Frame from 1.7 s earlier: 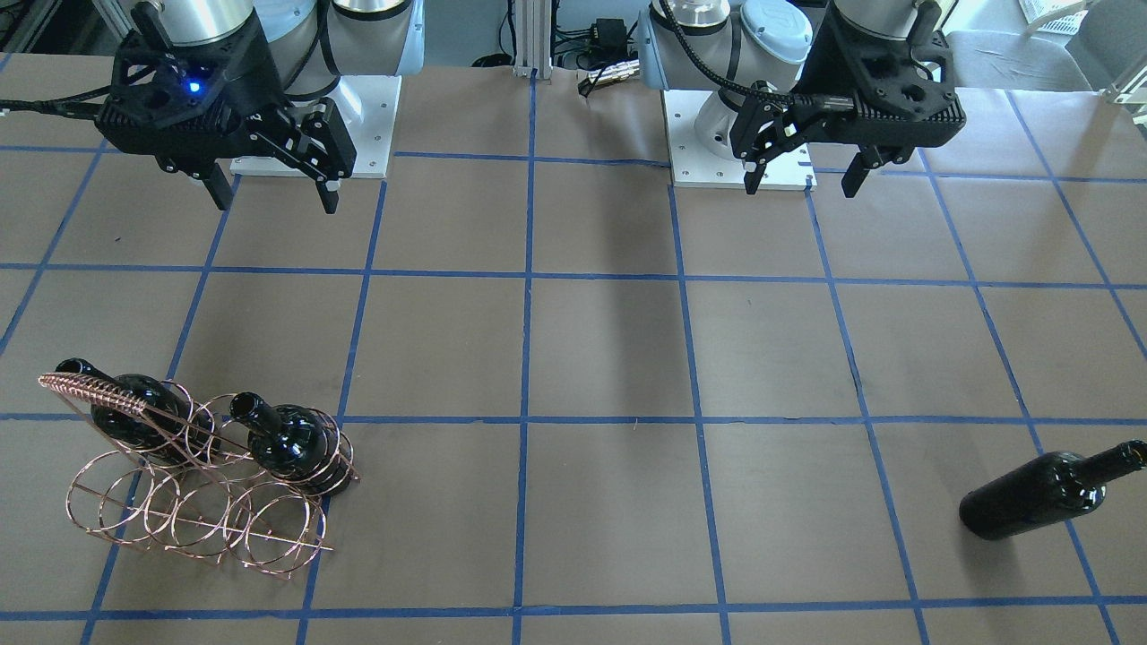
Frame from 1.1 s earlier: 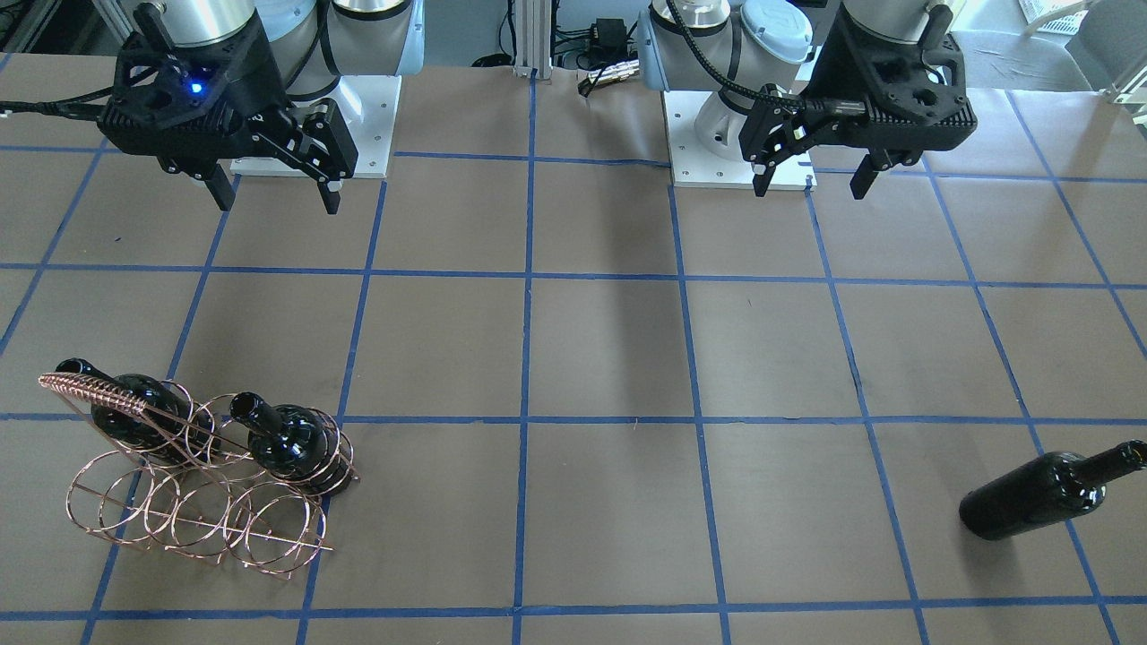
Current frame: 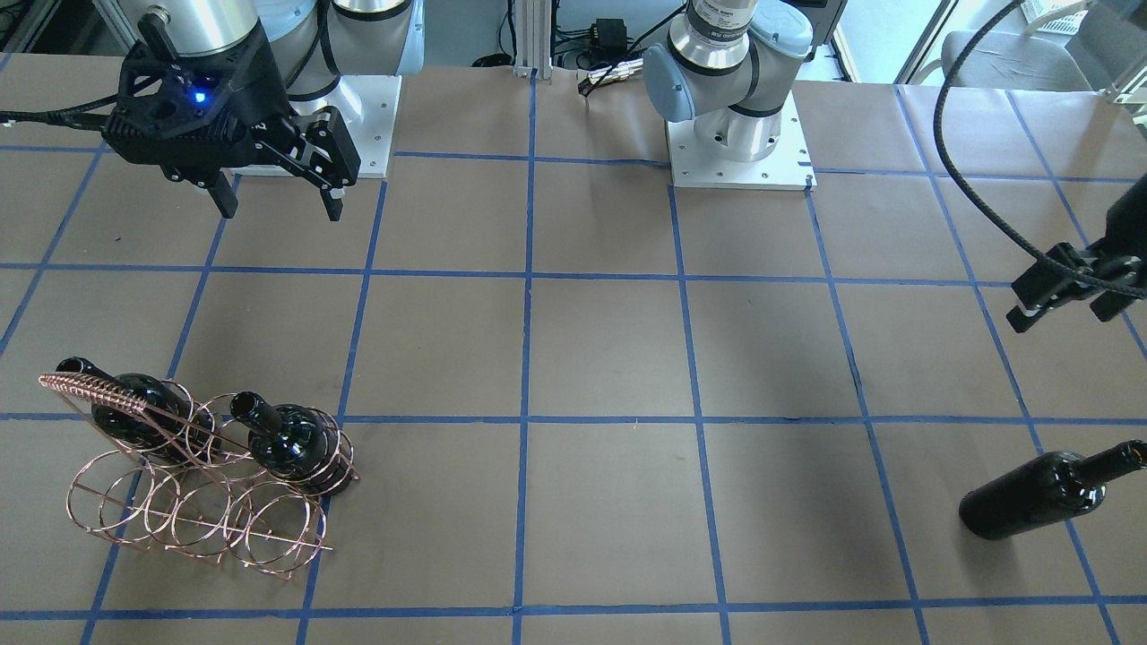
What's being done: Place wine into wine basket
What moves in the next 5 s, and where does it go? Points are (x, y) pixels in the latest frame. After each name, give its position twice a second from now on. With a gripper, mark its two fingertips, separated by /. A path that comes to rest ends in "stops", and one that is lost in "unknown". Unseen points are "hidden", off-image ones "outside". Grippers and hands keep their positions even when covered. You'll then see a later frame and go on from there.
dark wine bottle: (1043, 493) (1043, 493) (1043, 493) (1043, 493) (1043, 493) (1043, 493) (1043, 493) (1043, 493) (1043, 493) (1038, 487) (987, 472)
robot's left gripper: (1091, 314)/(1014, 324) outside/(1067, 395) outside/(1080, 438) outside/(1084, 453) outside/(1084, 470) (1142, 474)/(1090, 476) (1139, 476)/(1091, 477) (1133, 474)/(1087, 474) (1125, 471)/(1084, 471) (1110, 466)/(1084, 466) (1080, 445)/(1053, 446)

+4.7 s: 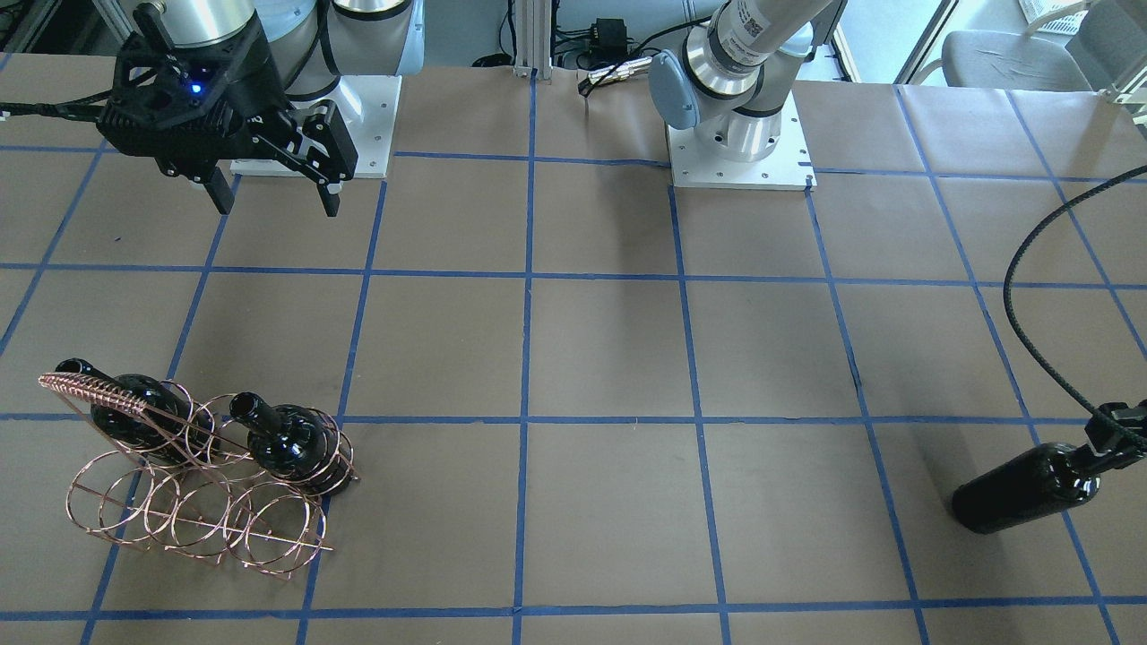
dark wine bottle: (1036, 486) (966, 466) (821, 414) (689, 364) (664, 349) (640, 333) (630, 328) (628, 326) (627, 321) (625, 317) (621, 313)
robot's left gripper: (1108, 462)/(1082, 462) (1049, 436)/(1021, 439) (868, 380)/(842, 386) (715, 323)/(689, 329) (667, 300)/(643, 305) (663, 297)/(639, 303) (660, 298)/(636, 303) (679, 290)/(624, 300) (738, 280)/(658, 292) (857, 293)/(772, 300) (922, 284)/(835, 293)

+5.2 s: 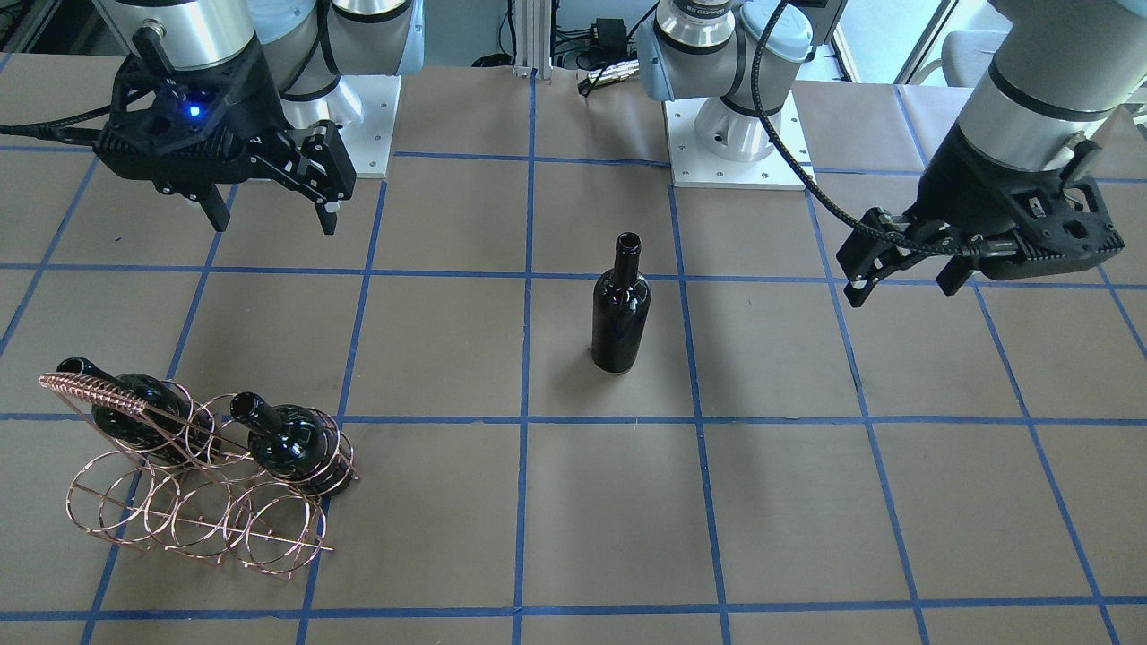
dark wine bottle: (620, 312) (621, 313) (622, 314) (624, 315) (624, 315) (624, 315) (623, 315) (620, 315) (604, 316) (467, 320) (330, 325)
robot's left gripper: (937, 289)/(852, 299) (935, 270)/(850, 280) (932, 267)/(850, 278) (950, 265)/(870, 277) (968, 263)/(887, 274) (963, 261)/(884, 272) (961, 261)/(883, 272) (958, 260)/(879, 270) (954, 259)/(875, 269) (908, 255)/(826, 259) (842, 235)/(756, 238)
robot's right gripper: (328, 228)/(227, 224) (436, 257)/(338, 251) (624, 238)/(537, 227) (696, 240)/(618, 232) (689, 254)/(618, 252) (676, 262)/(611, 261) (665, 266)/(617, 265) (654, 265)/(627, 265) (635, 261)/(607, 261) (485, 260)/(455, 261) (312, 267)/(279, 272)

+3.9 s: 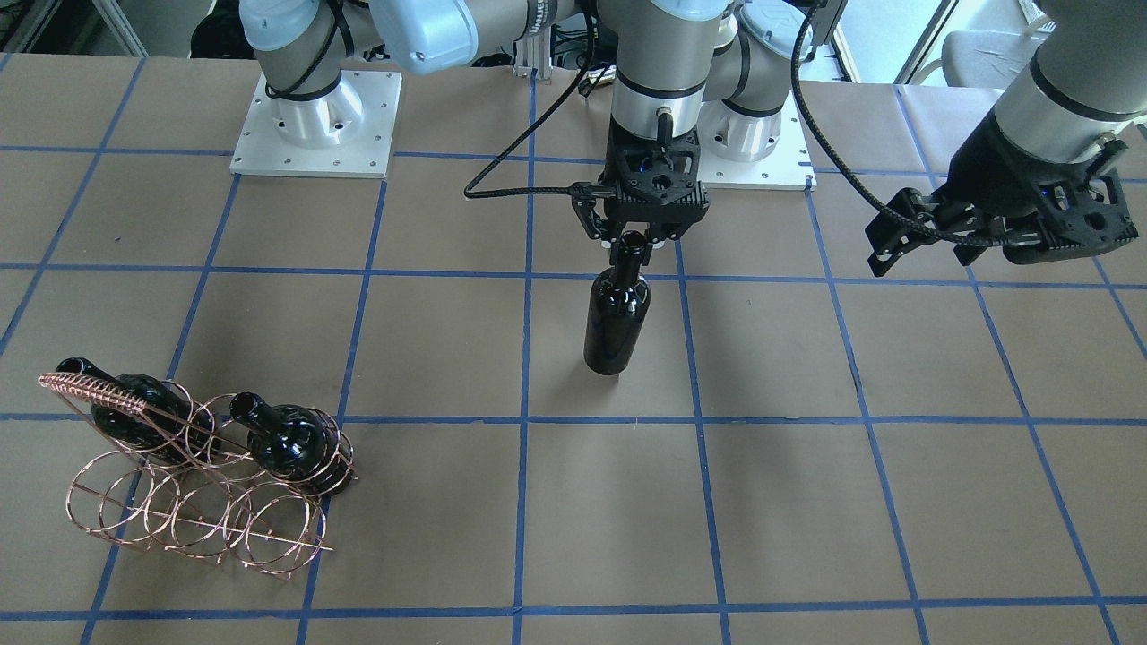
dark wine bottle: (618, 315) (482, 320) (345, 324) (226, 330) (186, 344) (176, 378) (180, 392) (198, 403) (215, 416) stops
robot's left gripper: (955, 259)/(876, 269) (918, 256)/(837, 261) (844, 237)/(759, 240) (837, 223)/(750, 225) (836, 231)/(747, 229) (833, 232)/(744, 230) (839, 226)/(749, 225) stops
robot's right gripper: (641, 261)/(614, 260) (505, 260)/(475, 261) (329, 265)/(296, 270) (205, 268)/(169, 276) (151, 255)/(109, 263) (124, 315)/(81, 326) (144, 332)/(104, 343) (156, 336)/(117, 348) (181, 333)/(93, 359) (211, 275)/(97, 290) (332, 206)/(224, 208)

